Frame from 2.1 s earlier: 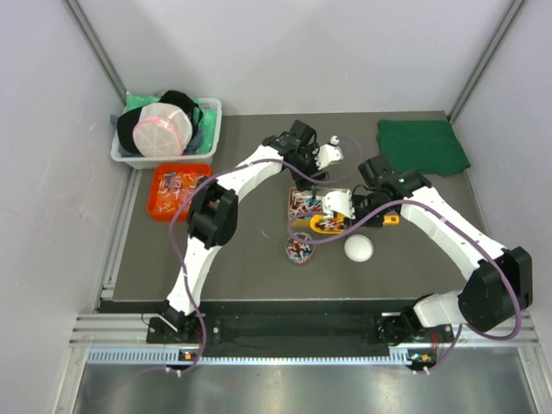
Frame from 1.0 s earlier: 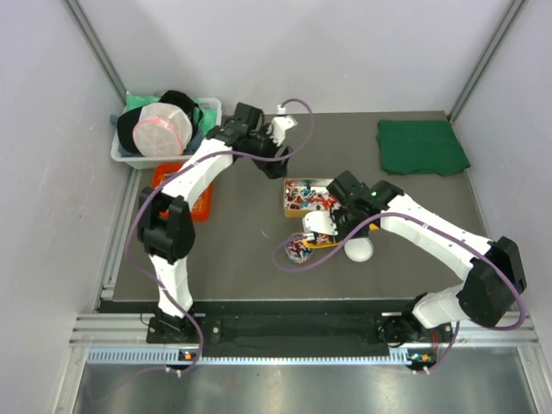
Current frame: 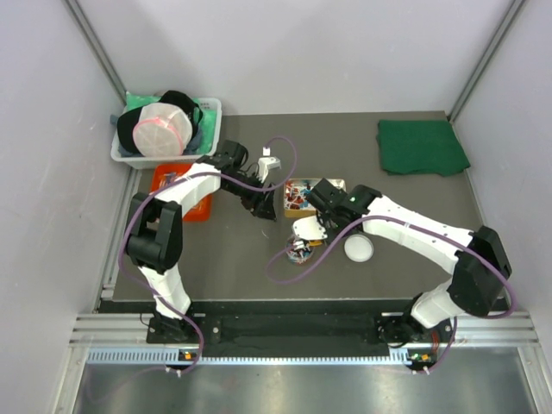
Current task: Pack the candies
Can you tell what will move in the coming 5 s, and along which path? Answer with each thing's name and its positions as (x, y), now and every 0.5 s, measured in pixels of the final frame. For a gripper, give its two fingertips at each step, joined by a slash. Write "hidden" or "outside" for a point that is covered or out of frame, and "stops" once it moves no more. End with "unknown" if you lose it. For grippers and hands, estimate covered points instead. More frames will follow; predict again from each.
portion of colourful candies: (312, 241) hidden hidden hidden hidden hidden hidden hidden hidden hidden (299, 248)
robot's right gripper: (348, 227)/(346, 221) (346, 221)/(344, 215) (346, 221)/(343, 215) (347, 220)/(344, 214) (339, 225)/(337, 219) (345, 237)/(342, 231) (338, 227)/(335, 221) (338, 227)/(335, 221) (335, 231)/(332, 225) (332, 229)/(329, 223) (335, 225)/(332, 220)

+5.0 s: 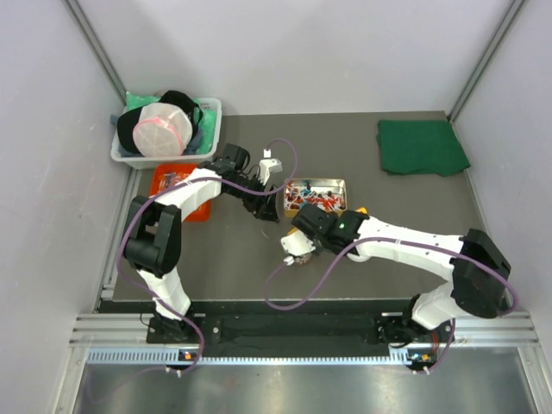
yellow scoop: (325, 228) (332, 231) (331, 212) (330, 200) hidden (351, 164) (354, 170) (357, 176) (361, 182) stops
robot's left gripper: (271, 211)/(280, 221) (271, 211)/(280, 221) (271, 211)/(280, 221) (263, 205)/(273, 214) (254, 198)/(266, 209) (254, 199)/(267, 210) (253, 196)/(266, 208) (253, 196)/(266, 209) (249, 191)/(262, 208) (255, 190)/(269, 217) (272, 191)/(283, 221)
robot's right gripper: (335, 224)/(332, 219) (340, 233)/(338, 227) (342, 235)/(340, 228) (347, 189)/(347, 183) (351, 167)/(353, 161) (362, 185)/(366, 180) (368, 195)/(371, 191) (367, 199)/(382, 183) (371, 237)/(378, 226) (368, 245)/(372, 240) (369, 238)/(369, 238)

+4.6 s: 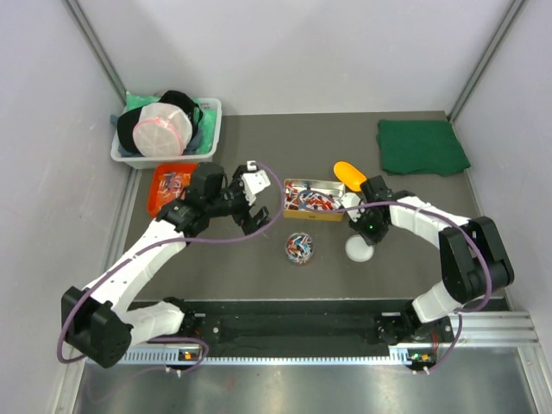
round white lid: (360, 248) (358, 237) (354, 225) (348, 214) (346, 209) (343, 212) (341, 212) (336, 217) hidden hidden (335, 236)
robot's left gripper: (257, 192)/(271, 220) (276, 192)/(285, 223) (307, 196)/(310, 227) (326, 196)/(326, 224) (337, 200)/(335, 226) (344, 209)/(342, 227) (343, 212)/(342, 223) (343, 214)/(342, 222) (344, 212)/(343, 220) (331, 200)/(333, 228) (310, 195)/(315, 225)
robot's right gripper: (369, 243)/(370, 241) (367, 234)/(367, 234) (359, 207)/(359, 207) (353, 204)/(353, 204) (353, 201)/(353, 201) (350, 205)/(350, 205) (348, 201)/(348, 201) (347, 197)/(347, 197) (347, 200)/(351, 196) (359, 232)/(362, 229) (348, 233)/(354, 228)

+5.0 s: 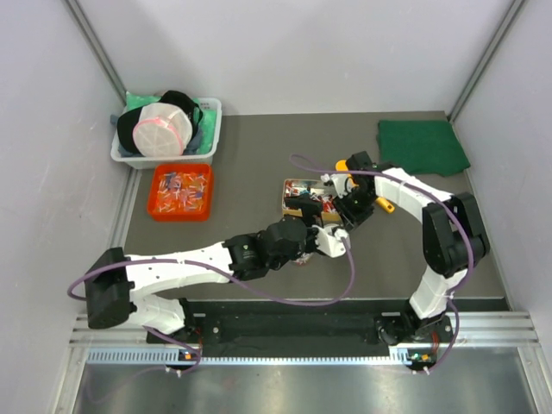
round white lid: (334, 237) (334, 239) (335, 240) (338, 238) (338, 232) (335, 223) (331, 219) (327, 224) (324, 226) (323, 227) (321, 232)
robot's left gripper: (308, 195)/(314, 225) (302, 197)/(308, 227) (303, 199)/(309, 228) (306, 204)/(311, 236) (311, 209)/(313, 241) (323, 221)/(318, 250) (325, 218)/(319, 246) (325, 221)/(320, 245) (324, 227)/(321, 243) (324, 230)/(321, 242) (323, 235)/(322, 241)
robot's right gripper: (347, 232)/(353, 227) (340, 237)/(344, 233) (343, 235)/(343, 235) (350, 232)/(350, 232) (345, 207)/(345, 207) (341, 200)/(341, 200) (338, 215)/(338, 215) (333, 217)/(333, 217) (329, 220)/(329, 220) stops

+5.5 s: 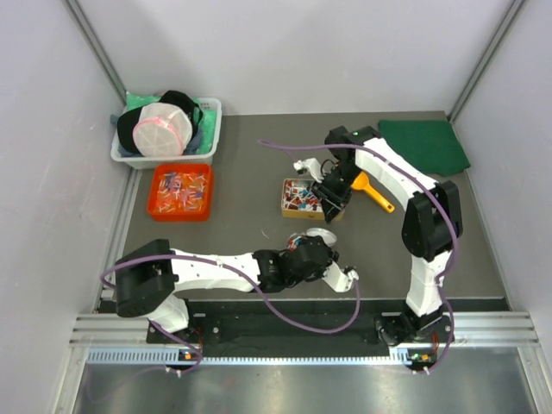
round white lid: (320, 238) hidden hidden hidden hidden (303, 205) hidden hidden hidden hidden hidden
robot's left gripper: (321, 238)/(319, 242) (317, 236)/(316, 241) (303, 188)/(305, 193) (294, 173)/(297, 178) (299, 164)/(302, 169) (302, 159)/(305, 163) (297, 175)/(304, 193) (299, 206)/(299, 231) (304, 202)/(304, 223) (306, 202)/(306, 219) (305, 206)/(305, 219)
robot's right gripper: (327, 223)/(329, 218) (342, 206)/(348, 199) (354, 192)/(372, 173) (358, 183)/(382, 160) (363, 193)/(388, 168) (362, 197)/(386, 170) (357, 202)/(379, 176) stops

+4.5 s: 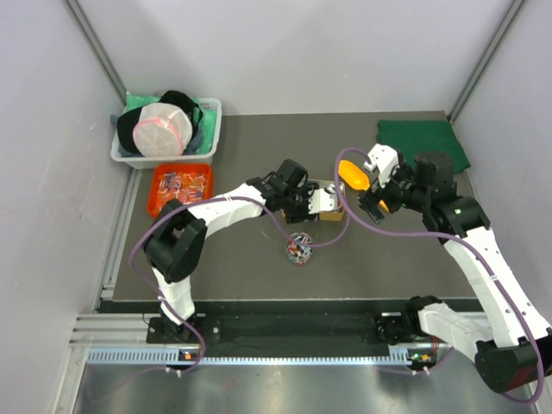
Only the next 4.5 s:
round white lid: hidden hidden hidden hidden hidden hidden hidden (314, 172) (310, 153) (321, 150)
robot's left gripper: (306, 203)/(306, 219) (305, 206)/(305, 218) (303, 208)/(303, 216) (303, 209)/(303, 214) (303, 210)/(303, 213) (306, 206)/(306, 209) (310, 198)/(311, 201) (307, 174)/(307, 176) (309, 147)/(309, 149) (316, 147)/(316, 147)
robot's right gripper: (361, 203)/(382, 177) (360, 204)/(382, 177) (360, 204)/(382, 177) (361, 203)/(382, 177) (361, 204)/(382, 177) (361, 203)/(383, 177) (365, 199)/(389, 172) (375, 181)/(405, 152) (354, 193)/(377, 161) (330, 185)/(348, 153)

